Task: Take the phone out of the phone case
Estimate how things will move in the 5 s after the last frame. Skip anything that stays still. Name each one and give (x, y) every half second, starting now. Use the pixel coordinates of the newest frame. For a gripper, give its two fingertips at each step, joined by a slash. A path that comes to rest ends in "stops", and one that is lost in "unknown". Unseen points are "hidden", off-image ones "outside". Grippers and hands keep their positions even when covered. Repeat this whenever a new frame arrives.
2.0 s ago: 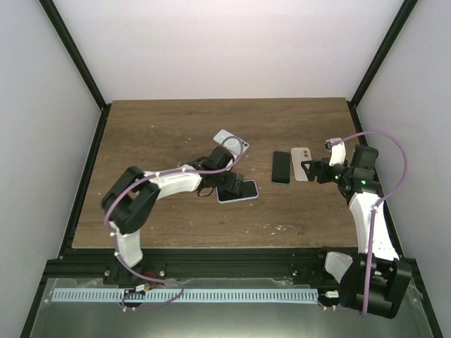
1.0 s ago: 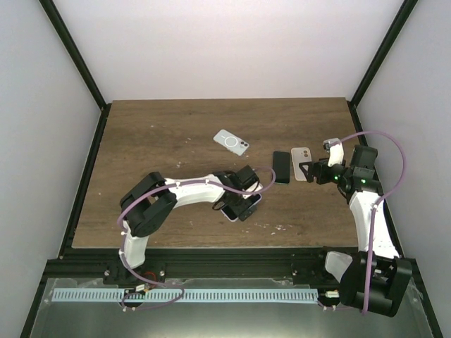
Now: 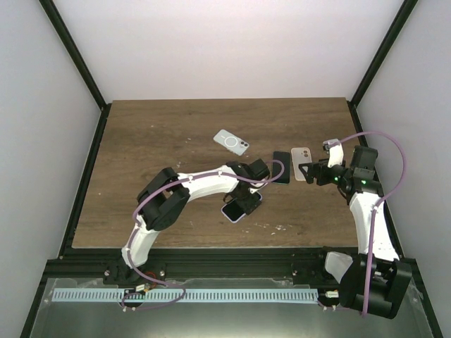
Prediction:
blue phone with black screen: (242, 207) (242, 198) (248, 182) (254, 167) (254, 166) (251, 168) (248, 183) (249, 188) (249, 191) (244, 184) (243, 185)
lavender phone case: (242, 207) (242, 198) (248, 182) (254, 167) (254, 166) (251, 168) (248, 183) (249, 188) (249, 191) (244, 184) (243, 185)
robot's left gripper: (236, 194)/(250, 209) (231, 195)/(247, 205) (243, 169)/(261, 169) (243, 164)/(260, 161) (242, 162)/(261, 159) (213, 168)/(231, 175) (232, 177)/(237, 190) (246, 185)/(246, 189) (245, 186)/(245, 188) (239, 177)/(239, 178) (241, 178)/(241, 179)
robot's right gripper: (300, 166)/(320, 161) (300, 166)/(317, 161) (276, 164)/(286, 156) (261, 173)/(268, 165) (259, 175)/(260, 173) (259, 177)/(260, 176) (258, 197)/(258, 195) (258, 199)/(258, 197) (259, 203)/(257, 195) (264, 207)/(262, 190) (264, 210)/(261, 195)

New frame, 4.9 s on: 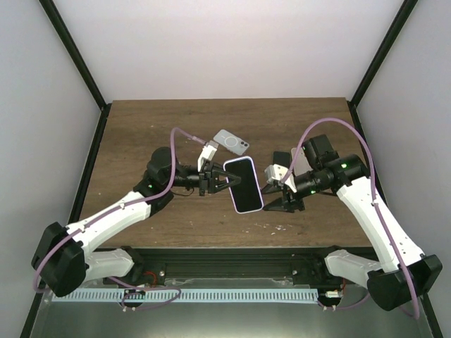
blue phone with black screen: (243, 184) (246, 186) (247, 186) (248, 186) (250, 187) (249, 186) (250, 184) (251, 180) (261, 183) (264, 189) (266, 195)
lavender phone case: (243, 184) (246, 186) (247, 186) (248, 186) (250, 187) (249, 186) (250, 184) (251, 180) (262, 183) (265, 189) (267, 195)
robot's left gripper: (241, 178)/(241, 179) (243, 179)/(242, 181) (246, 179)/(245, 181) (247, 180)/(246, 181) (249, 181)/(249, 182) (248, 179)/(247, 180) (248, 181)/(247, 182) (253, 171)/(254, 175) (216, 161)/(229, 164) (245, 198)/(259, 205) (256, 204)/(269, 212)
robot's right gripper: (264, 209)/(261, 194) (261, 212)/(260, 204) (262, 212)/(261, 207) (262, 212)/(261, 206) (263, 208)/(262, 203) (261, 203)/(262, 196) (256, 200)/(255, 190) (254, 188)/(254, 187) (266, 192)/(267, 193) (269, 199)/(270, 199) (269, 203)/(270, 204)

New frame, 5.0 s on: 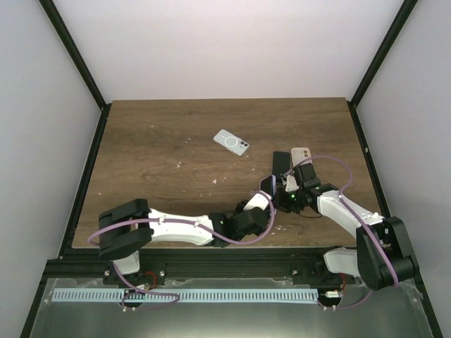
blue phone with black screen: (266, 195) (266, 196) (264, 196) (263, 196) (262, 195) (260, 195) (258, 195) (251, 194) (242, 184) (243, 183) (255, 174)
lavender phone case: (267, 195) (266, 196) (265, 196) (265, 196) (265, 195) (265, 194) (265, 193) (270, 185) (297, 153) (304, 143) (306, 144)
robot's left gripper: (256, 204)/(269, 212) (260, 206)/(272, 214) (261, 205)/(272, 212) (260, 203)/(269, 210) (260, 202)/(266, 207) (260, 203)/(262, 204) (256, 201)/(258, 202) (248, 197)/(249, 198) (237, 195)/(238, 196) (245, 185)/(245, 186) (260, 175)/(260, 177)
robot's right gripper: (269, 203)/(270, 204) (268, 204)/(269, 205) (266, 205)/(267, 205) (265, 204)/(267, 205) (264, 203)/(265, 204) (262, 202)/(263, 202) (262, 201)/(264, 201) (270, 194)/(271, 195) (296, 162)/(298, 162) (302, 154)/(303, 154) (307, 155)/(308, 155)

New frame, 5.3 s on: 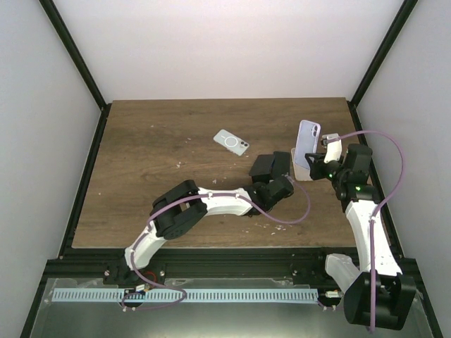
lavender phone case: (307, 144) (307, 145) (309, 143) (308, 141) (314, 185) (312, 196) (309, 200) stops
robot's left gripper: (262, 171)/(262, 173) (260, 176)/(261, 181) (259, 174)/(264, 187) (244, 183)/(255, 196) (245, 190)/(256, 201) (239, 195)/(251, 205) (236, 190)/(250, 200) (227, 152)/(247, 153) (232, 138)/(249, 138) (235, 127)/(250, 126) (229, 131)/(247, 127)
robot's right gripper: (307, 155)/(309, 154) (307, 156)/(309, 155) (309, 154)/(311, 154) (313, 149)/(314, 149) (319, 194)/(321, 193) (314, 205)/(316, 205) (314, 205)/(320, 208) (330, 176)/(345, 174) (306, 171)/(318, 167) (307, 166)/(318, 162) (299, 158)/(312, 155)

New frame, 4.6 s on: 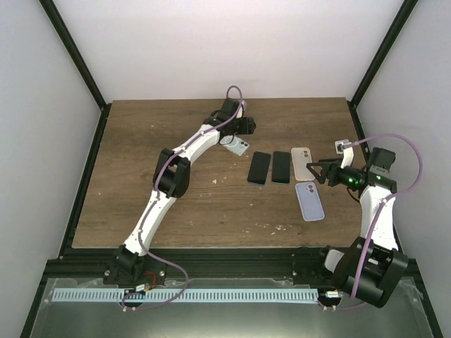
phone in clear case with white ring: (231, 142) (225, 145) (216, 175) (213, 188) (213, 188) (212, 188) (212, 188) (217, 187) (232, 176) (249, 171) (259, 172)
robot's left gripper: (238, 125)/(252, 124) (223, 135)/(241, 130) (204, 169)/(222, 166) (202, 180)/(223, 190) (210, 173)/(230, 185) (206, 175)/(225, 185) (208, 177)/(224, 186) (208, 181)/(225, 190) (227, 164)/(243, 169) (251, 158)/(260, 168) (258, 157)/(264, 168)
robot's right gripper: (307, 165)/(319, 162) (291, 152)/(304, 149) (272, 150)/(284, 147) (277, 171)/(290, 160) (276, 177)/(289, 165) (276, 177)/(289, 165) (276, 177)/(289, 165) (277, 177)/(290, 165) (273, 180)/(283, 164) (264, 187)/(265, 168) (258, 195)/(254, 176)

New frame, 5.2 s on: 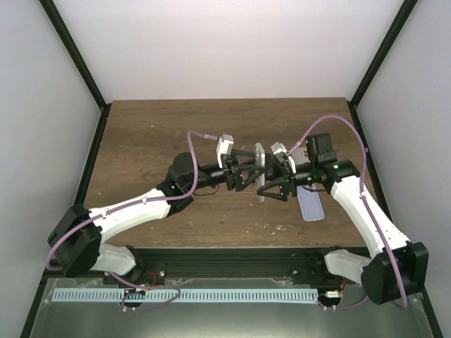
phone in clear case with white ring: (260, 173) (260, 166) (267, 159) (269, 157) (256, 160) (250, 170) (245, 181) (244, 183) (250, 183) (256, 184) (258, 184)
robot's left gripper: (259, 156)/(264, 168) (251, 153)/(265, 164) (264, 153)/(274, 155) (271, 152)/(273, 153) (257, 157)/(259, 157) (234, 176)/(235, 177) (239, 183)/(240, 185) (243, 178)/(243, 179) (250, 177)/(250, 178) (255, 178)/(255, 179) (257, 179)/(256, 180)
robot's right gripper: (257, 192)/(254, 177) (254, 185)/(258, 170) (260, 174)/(273, 161) (264, 171)/(278, 158) (260, 176)/(276, 156) (262, 193)/(272, 168) (263, 203)/(266, 182) (264, 208)/(263, 191) (264, 209)/(262, 197) (266, 210)/(265, 201) (267, 210)/(266, 202)

